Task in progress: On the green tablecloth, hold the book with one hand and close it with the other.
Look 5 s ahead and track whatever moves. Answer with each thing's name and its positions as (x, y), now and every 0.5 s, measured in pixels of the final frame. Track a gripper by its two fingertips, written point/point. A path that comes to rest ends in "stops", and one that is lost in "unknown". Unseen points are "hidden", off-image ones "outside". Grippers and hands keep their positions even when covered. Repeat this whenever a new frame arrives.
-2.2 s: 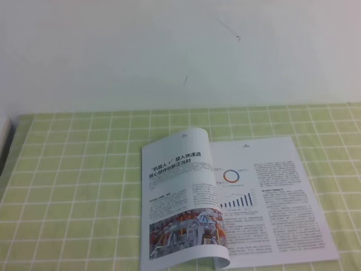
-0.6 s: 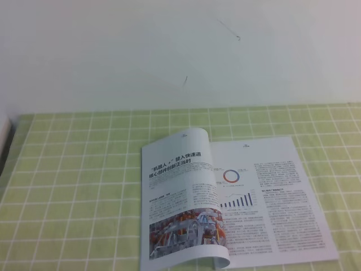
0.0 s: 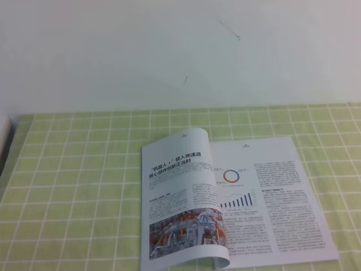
left gripper: outside outside outside outside outside (42, 179)/(42, 171) (116, 191)/(116, 180) (138, 204)/(142, 192) (139, 212)/(147, 196) (140, 212)/(149, 194) (143, 208)/(151, 192)
right gripper: outside outside outside outside outside outside (323, 193)/(318, 183) (283, 216)/(277, 208) (283, 227)/(276, 219) stops

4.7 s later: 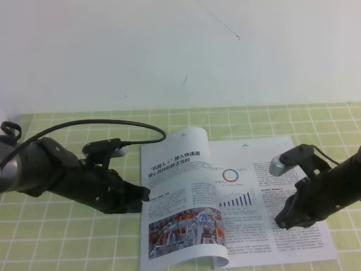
white magazine: (233, 200) (233, 200) (233, 200) (232, 200) (232, 200) (232, 200) (228, 198) (224, 197) (226, 197) (241, 197) (254, 199)
left gripper: (141, 211)/(150, 193) (144, 205)/(152, 191) (142, 209)/(151, 194) (163, 181)/(164, 164) (137, 197)/(149, 178) (133, 198)/(147, 180) (134, 198)/(148, 180) (131, 192)/(146, 173) (135, 192)/(152, 175) (170, 196)/(187, 186) (204, 171)/(216, 164)
right gripper: (282, 228)/(275, 220) (282, 228)/(275, 220) (282, 228)/(275, 220) (282, 228)/(275, 220) (281, 228)/(275, 220) (281, 228)/(274, 220) (273, 224)/(268, 216) (270, 223)/(265, 215) (269, 223)/(264, 215) (269, 223)/(264, 215) (274, 225)/(270, 218)

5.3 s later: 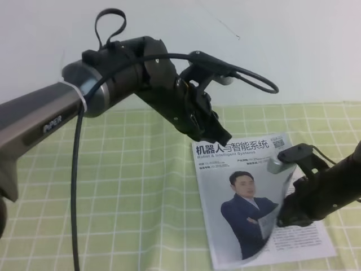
left gripper: (225, 145)/(231, 137) (193, 85)/(203, 71) (133, 159)/(133, 149) (80, 217)/(74, 210) (61, 215)/(53, 208) (41, 213)/(32, 206) outside outside outside outside outside

